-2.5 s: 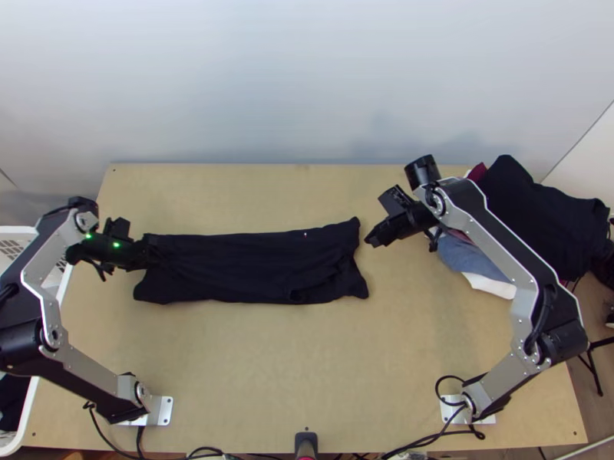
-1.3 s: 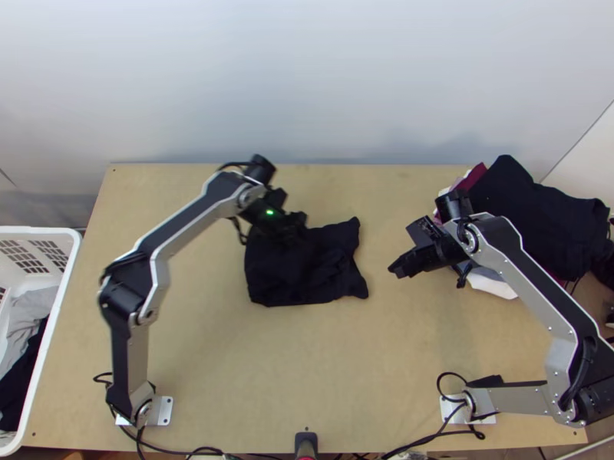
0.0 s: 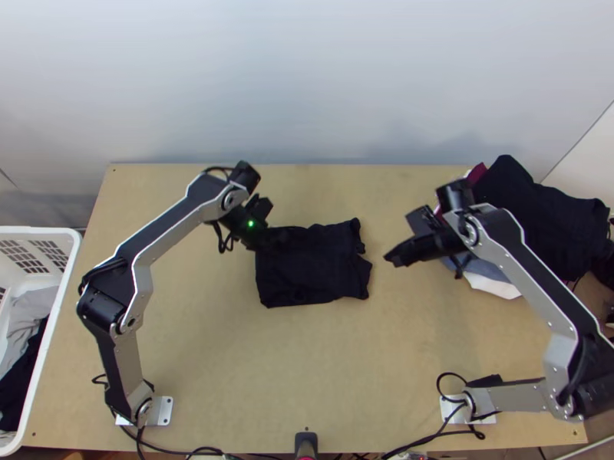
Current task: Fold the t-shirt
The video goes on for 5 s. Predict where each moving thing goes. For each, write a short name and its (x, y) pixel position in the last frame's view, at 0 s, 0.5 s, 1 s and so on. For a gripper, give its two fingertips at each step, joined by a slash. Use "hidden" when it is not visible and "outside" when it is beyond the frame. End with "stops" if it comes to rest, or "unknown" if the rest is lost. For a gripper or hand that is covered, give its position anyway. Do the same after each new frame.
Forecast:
dark navy t-shirt: (313, 264) (313, 264) (313, 264) (313, 264) (313, 264) (313, 264) (306, 265) (329, 230) (398, 193) (468, 157) (503, 174)
robot's left gripper: (281, 257)/(288, 258) (276, 278)/(276, 278) (273, 283)/(273, 283) (273, 287)/(276, 288) (250, 269)/(275, 274) (226, 272)/(251, 274) (213, 278)/(238, 278) (202, 278)/(227, 277) (191, 281)/(215, 278) stops
robot's right gripper: (383, 259)/(383, 259) (328, 260)/(328, 260) (335, 257)/(335, 257) (370, 257)/(374, 255) (362, 261)/(381, 257) (339, 261)/(359, 257) (326, 264)/(330, 263) (331, 220)/(334, 219) (393, 160)/(397, 160) (472, 131)/(475, 133) (543, 129)/(546, 131)

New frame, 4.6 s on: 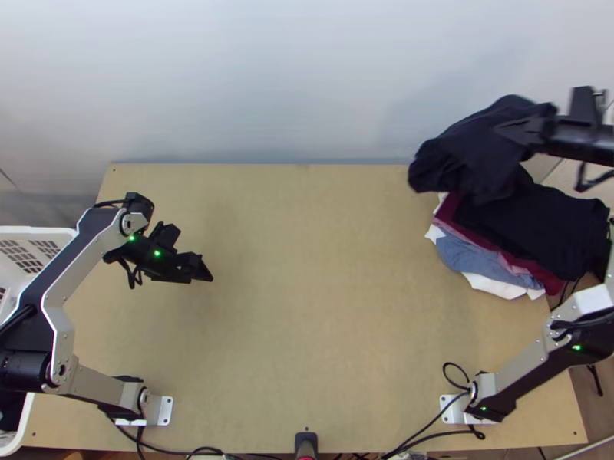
dark navy t-shirt: (482, 149) (509, 180) (536, 210) (533, 211) stops
robot's left gripper: (190, 283)/(213, 281) (192, 283)/(215, 281) (196, 284)/(219, 283) (201, 283)/(225, 283) (191, 284)/(216, 283) (191, 289)/(216, 289) (191, 288)/(217, 289) (169, 271)/(199, 272) (140, 259)/(174, 262) (127, 247)/(164, 254) (129, 267)/(166, 275)
robot's right gripper: (487, 126)/(491, 128) (548, 137)/(551, 139) (563, 193)/(564, 196) (569, 215)/(570, 218) (544, 200)/(552, 211) (555, 196)/(570, 213) (591, 215)/(611, 231) (563, 243)/(599, 250) (489, 241)/(534, 239) (471, 239)/(518, 235) (455, 269)/(500, 264)

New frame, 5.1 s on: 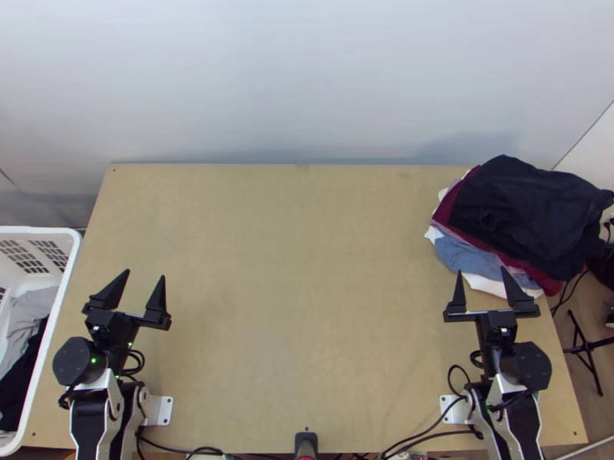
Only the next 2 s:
robot's left gripper: (131, 269)/(167, 277) (139, 277)/(173, 283) (142, 280)/(177, 287) (139, 282)/(174, 288) (138, 282)/(173, 288)

